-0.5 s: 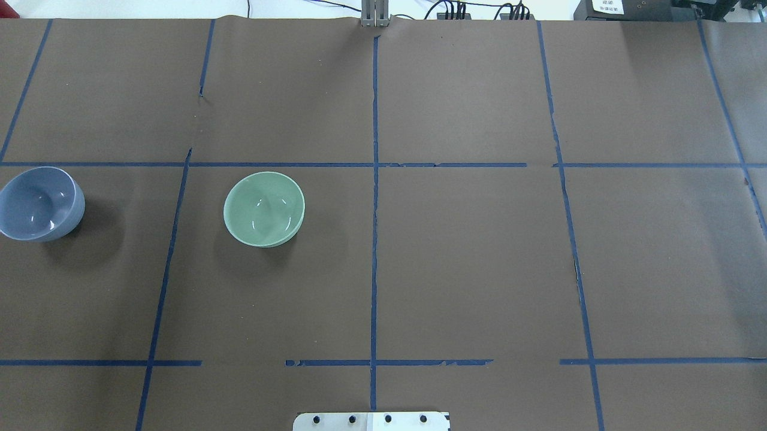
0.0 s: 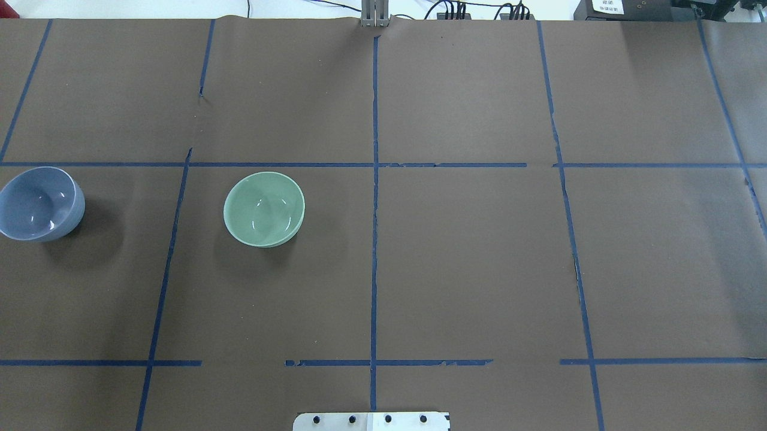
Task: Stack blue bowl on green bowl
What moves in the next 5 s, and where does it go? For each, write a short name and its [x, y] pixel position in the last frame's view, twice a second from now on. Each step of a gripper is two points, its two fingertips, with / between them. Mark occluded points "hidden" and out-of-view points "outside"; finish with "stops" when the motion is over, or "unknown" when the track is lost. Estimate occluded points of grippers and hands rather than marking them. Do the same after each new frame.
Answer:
blue bowl: [41, 205] [41, 205] [41, 205] [41, 205] [43, 204] [71, 193] [116, 176] [160, 160] [233, 180] [253, 200] [263, 204]
black gripper: outside outside outside [4, 200]/[0, 206] [6, 202]/[0, 207] [34, 195]/[27, 199] [76, 183]/[69, 186] [118, 170]/[111, 174] [194, 192]/[187, 196] [217, 210]/[209, 214] [228, 215]/[222, 219]

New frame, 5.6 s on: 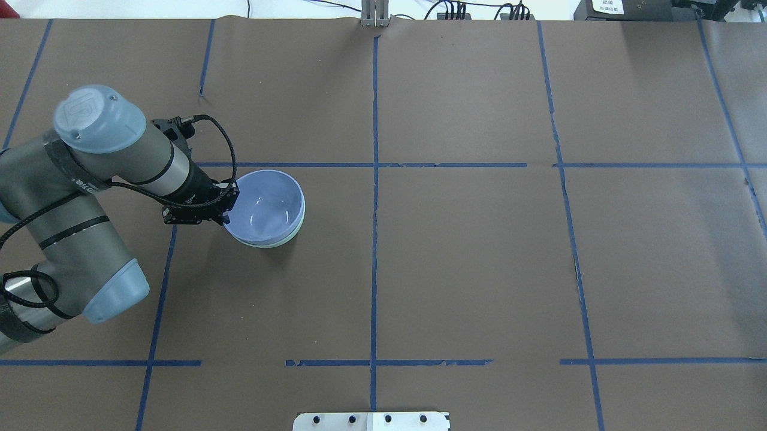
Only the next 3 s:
black gripper: [229, 220]/[223, 224] [226, 206]/[196, 218] [137, 180]/[95, 196] [20, 175]/[0, 189] outside outside outside

